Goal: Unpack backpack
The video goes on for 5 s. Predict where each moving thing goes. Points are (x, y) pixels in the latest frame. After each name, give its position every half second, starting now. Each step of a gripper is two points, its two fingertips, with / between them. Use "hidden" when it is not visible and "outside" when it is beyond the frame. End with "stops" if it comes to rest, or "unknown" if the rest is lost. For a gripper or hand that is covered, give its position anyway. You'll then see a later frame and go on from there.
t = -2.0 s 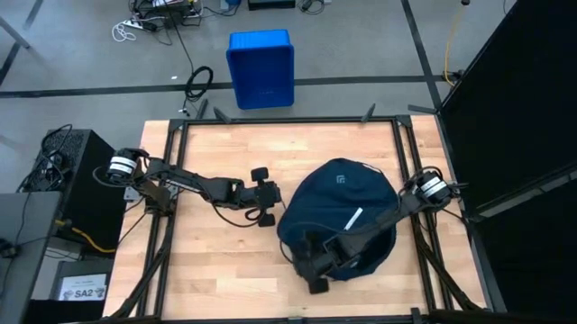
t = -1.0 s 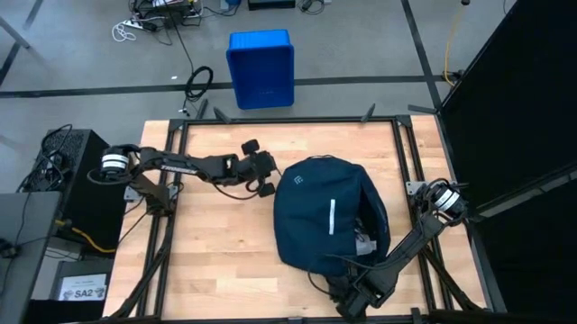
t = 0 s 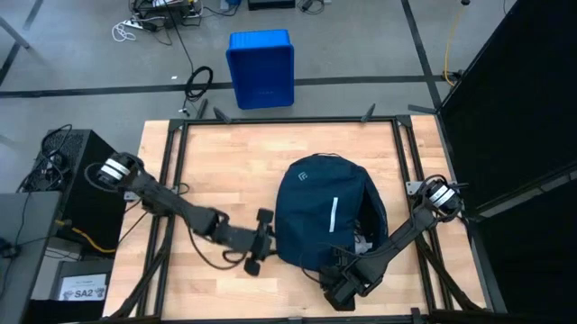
dark blue backpack: (331, 217) (330, 216) (329, 215) (327, 213) (327, 212) (325, 208) (310, 203) (292, 198) (289, 200) (300, 211) (307, 220)
clear bubble wrap pouch: (346, 238) (344, 237) (342, 235) (340, 234) (338, 232) (339, 232) (320, 228) (297, 222) (294, 221) (312, 231) (319, 237)
coiled black cable: hidden hidden hidden hidden (353, 219) (352, 216) (337, 211) (318, 206) (314, 204) (323, 210) (328, 213)
robot's left gripper: (285, 241)/(283, 251) (293, 242)/(288, 261) (298, 246)/(293, 268) (304, 238)/(299, 257) (298, 230)/(298, 232) (268, 194)/(268, 194) (234, 170)/(234, 170) (222, 158)/(222, 158) (217, 169)/(217, 169) (234, 194)/(234, 194) (244, 201)/(244, 201)
robot's right gripper: (332, 278)/(332, 278) (330, 277)/(330, 277) (329, 276)/(329, 276) (319, 274)/(319, 274) (321, 280)/(321, 280) (324, 283)/(324, 283) (316, 267)/(316, 267) (285, 262)/(285, 262) (282, 259)/(282, 259) (315, 288)/(315, 288) (328, 301)/(328, 300)

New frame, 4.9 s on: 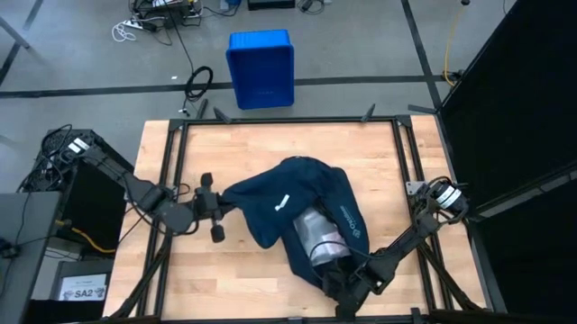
dark blue backpack: (307, 219) (308, 223) (310, 227) (312, 228) (315, 230) (316, 230) (314, 228) (313, 223) (312, 216) stops
coiled black cable: (328, 213) hidden hidden hidden hidden (337, 229) hidden hidden hidden hidden (333, 226)
robot's left gripper: (243, 202)/(243, 202) (245, 204)/(245, 204) (246, 204)/(246, 204) (257, 210)/(257, 210) (267, 204)/(267, 204) (271, 195)/(271, 195) (270, 159)/(270, 159) (270, 136)/(270, 136) (268, 109)/(268, 109) (268, 117)/(268, 117) (269, 118)/(269, 118)
robot's right gripper: (329, 296)/(329, 296) (314, 296)/(313, 290) (288, 243)/(289, 227) (273, 224)/(275, 203) (271, 208)/(271, 207) (281, 226)/(281, 218) (291, 229)/(292, 222) (292, 224)/(293, 217) (295, 205)/(297, 199) (293, 184)/(295, 177) (289, 185)/(291, 171)

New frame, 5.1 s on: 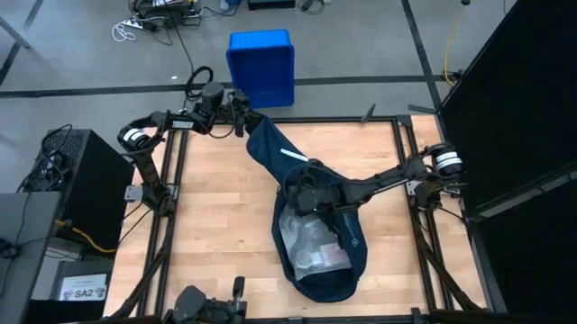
dark blue backpack: (312, 214) (312, 214) (312, 210) (312, 206) (313, 207) (317, 209) (320, 205) (320, 203) (321, 209) stops
robot's left gripper: (269, 119)/(269, 119) (269, 121)/(269, 121) (268, 126)/(268, 126) (266, 129)/(266, 129) (261, 121)/(261, 121) (261, 120)/(261, 120) (260, 123)/(260, 123) (259, 126)/(259, 126) (264, 134)/(264, 134) (265, 125)/(265, 125) (268, 120)/(268, 120)
robot's right gripper: (290, 185)/(292, 170) (298, 160)/(299, 158) (306, 144)/(306, 144) (317, 139)/(317, 139) (324, 148)/(324, 148) (330, 149)/(331, 149) (330, 131)/(333, 126) (334, 133)/(344, 119) (338, 132)/(353, 119) (317, 175)/(321, 157) (317, 168)/(322, 153)

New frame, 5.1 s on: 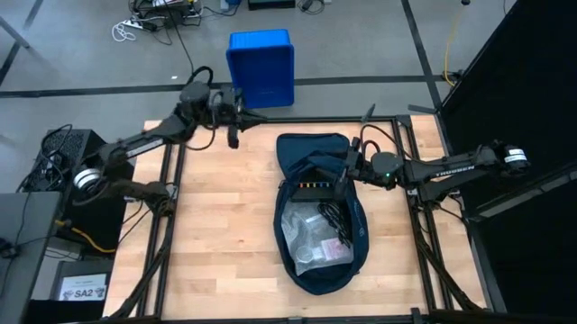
coiled black cable: (335, 221) (335, 221) (335, 221) (335, 221) (335, 221) (335, 221) (333, 219) (330, 216) (343, 206) (359, 195) (374, 184)
robot's left gripper: (267, 120)/(267, 120) (242, 144)/(242, 144) (239, 165)/(239, 165) (243, 168)/(243, 168) (248, 171)/(248, 171) (250, 168)/(250, 168) (255, 174)/(255, 174) (263, 174)/(263, 174) (264, 175)/(264, 175) (265, 179)/(265, 179) (265, 181)/(265, 181)
robot's right gripper: (317, 168)/(322, 153) (318, 170)/(323, 157) (315, 182)/(318, 172) (316, 204)/(318, 197) (314, 208)/(316, 201) (321, 227)/(326, 210) (334, 227)/(341, 211) (330, 219)/(334, 211) (309, 215)/(309, 215) (317, 181)/(317, 181) (375, 163)/(375, 163)

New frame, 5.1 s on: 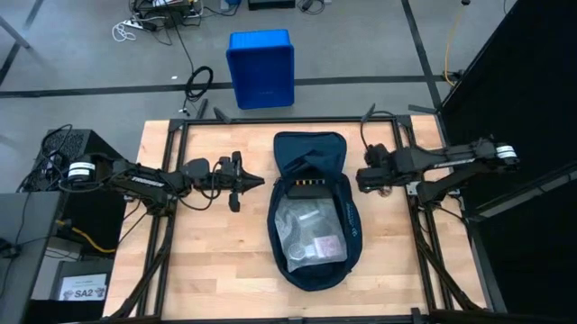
robot's left gripper: (265, 181)/(265, 181) (265, 181)/(265, 181) (265, 181)/(265, 181) (265, 181)/(265, 181) (265, 181)/(265, 181) (265, 181)/(265, 181) (265, 182)/(265, 182) (265, 184)/(265, 184) (265, 202)/(265, 202) (294, 208)/(292, 217) (293, 187)/(291, 199)
robot's right gripper: (379, 167)/(379, 167) (367, 180)/(375, 173) (303, 198)/(307, 182) (306, 195)/(309, 184) (308, 198)/(311, 187) (311, 197)/(313, 189) (309, 199)/(309, 198) (308, 191)/(308, 189) (319, 199)/(322, 185) (328, 209)/(329, 199) (335, 198)/(336, 197)

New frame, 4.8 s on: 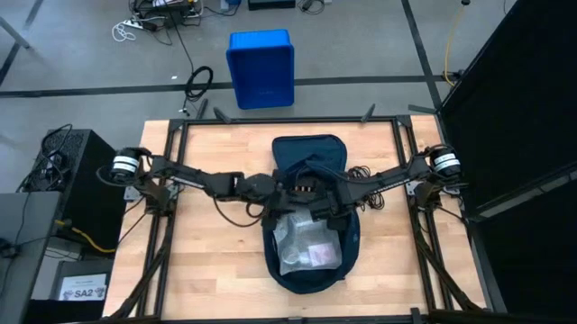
dark blue backpack: (311, 214) (310, 213) (310, 212) (308, 210) (297, 203) (291, 205) (291, 206) (291, 207) (291, 208) (293, 211) (294, 213)
clear bubble wrap pouch: (307, 238) (305, 238) (303, 237) (300, 231) (283, 228) (275, 231) (275, 232) (276, 233) (277, 235) (281, 239) (282, 241)
robot's left gripper: (298, 196)/(295, 208) (296, 191)/(293, 202) (294, 191)/(291, 203) (291, 185)/(287, 196) (289, 180)/(286, 192) (290, 185)/(286, 196) (290, 186)/(286, 197) (291, 187)/(286, 198) (291, 189)/(287, 200) (297, 189)/(293, 200) (299, 180)/(296, 191)
robot's right gripper: (338, 200)/(338, 199) (335, 194)/(335, 194) (335, 190)/(335, 190) (338, 198)/(338, 198) (317, 199)/(317, 199) (305, 208)/(305, 208) (301, 194)/(301, 194) (307, 176)/(307, 176) (311, 178)/(311, 178) (308, 189)/(308, 189) (298, 196)/(298, 196)

